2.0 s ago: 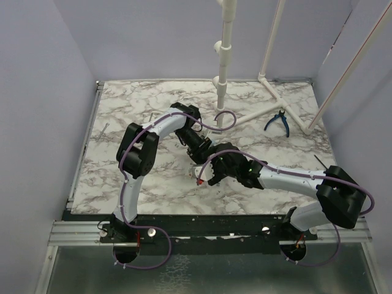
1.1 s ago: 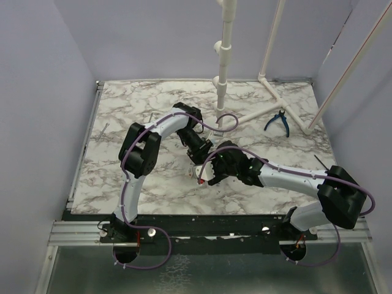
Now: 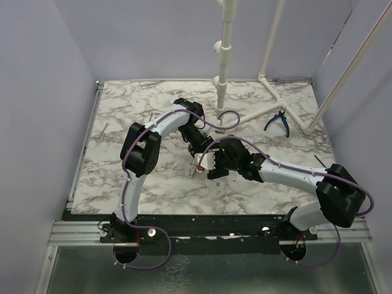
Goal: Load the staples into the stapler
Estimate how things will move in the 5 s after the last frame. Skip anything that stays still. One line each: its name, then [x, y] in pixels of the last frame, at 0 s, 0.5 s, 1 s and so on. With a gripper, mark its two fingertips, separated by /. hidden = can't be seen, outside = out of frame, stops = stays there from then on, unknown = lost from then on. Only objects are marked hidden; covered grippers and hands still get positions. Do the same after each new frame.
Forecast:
white stapler: hidden hidden hidden [199, 167] [198, 164] [197, 161] [195, 158] [189, 155] [186, 155] [184, 156] [183, 155]
robot's left gripper: [204, 167]/[205, 168] [204, 168]/[204, 170] [203, 170]/[204, 171] [202, 163]/[203, 164] [202, 153]/[203, 156] [195, 146]/[197, 149] [195, 144]/[197, 148] [182, 139]/[188, 147] [187, 140]/[193, 148] [185, 144]/[189, 151] [186, 148]/[188, 150]
robot's right gripper: [213, 166]/[213, 147] [211, 168]/[210, 150] [212, 165]/[211, 159] [212, 160]/[212, 156] [210, 155]/[210, 152] [210, 152]/[211, 148] [210, 151]/[211, 147] [209, 159]/[212, 146] [217, 160]/[220, 147] [218, 159]/[221, 148] [220, 161]/[222, 150]

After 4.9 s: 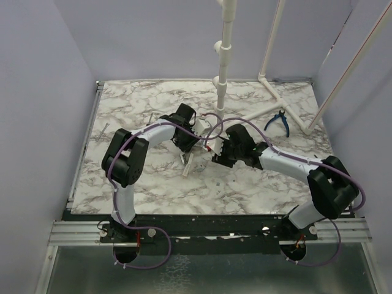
white stapler: [183, 157] [180, 150] [178, 143] [187, 133] [197, 123] [203, 123] [205, 130] [207, 137] [207, 141] [207, 143] [207, 149]
robot's left gripper: [186, 147]/[188, 151] [177, 146]/[178, 147] [181, 134]/[182, 135] [193, 120]/[194, 121] [199, 115]/[201, 115] [203, 116]/[205, 117] [201, 116]/[203, 116] [197, 114]/[208, 123] [205, 126]/[207, 145] [212, 140]/[210, 155] [212, 148]/[211, 155]
robot's right gripper: [219, 161]/[222, 150] [218, 158]/[220, 147] [215, 157]/[223, 138] [207, 149]/[215, 135] [198, 143]/[206, 135] [195, 137]/[201, 132] [200, 135]/[202, 134] [208, 145]/[209, 142] [210, 150]/[211, 146] [209, 153]/[209, 148] [210, 155]/[210, 151]

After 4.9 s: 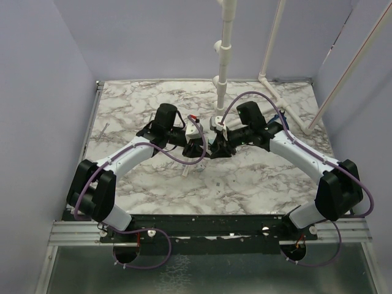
white stapler: [207, 149] [208, 149] [208, 147] [211, 144] [217, 139] [214, 136] [214, 141] [215, 143] [213, 143] hidden hidden
robot's left gripper: [212, 148]/[211, 155] [211, 147]/[211, 154] [210, 146]/[210, 151] [211, 145]/[212, 149] [214, 141]/[215, 145] [213, 139]/[214, 143] [214, 141]/[215, 145] [218, 139]/[220, 142] [221, 138]/[223, 141] [223, 141]/[225, 144] [223, 141]/[224, 144]
robot's right gripper: [210, 155]/[210, 150] [210, 155]/[210, 150] [211, 152]/[212, 142] [209, 146]/[214, 132] [206, 133]/[212, 123] [213, 133]/[220, 125] [218, 137]/[225, 125] [225, 143]/[230, 122] [224, 148]/[227, 127] [224, 144]/[226, 126] [226, 142]/[227, 132]

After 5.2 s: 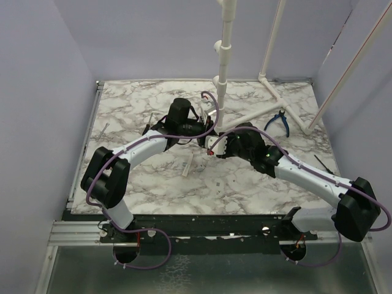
white stapler: hidden hidden hidden [203, 140] [193, 142] [187, 142] stops
robot's left gripper: [223, 142]/[224, 145] [221, 148]/[222, 151] [221, 147]/[222, 150] [212, 141]/[213, 144] [189, 141]/[190, 145] [185, 141]/[185, 145] [185, 140]/[186, 145] [182, 138]/[182, 147] [173, 126]/[178, 138] [153, 105]/[169, 117] [123, 104]/[147, 109]
robot's right gripper: [226, 143]/[227, 133] [224, 149]/[228, 132] [226, 147]/[227, 139] [225, 153]/[230, 133] [229, 154]/[235, 135] [229, 156]/[235, 137] [230, 158]/[236, 139] [230, 159]/[236, 141] [241, 135]/[255, 120] [249, 111]/[270, 101] [255, 116]/[278, 107]

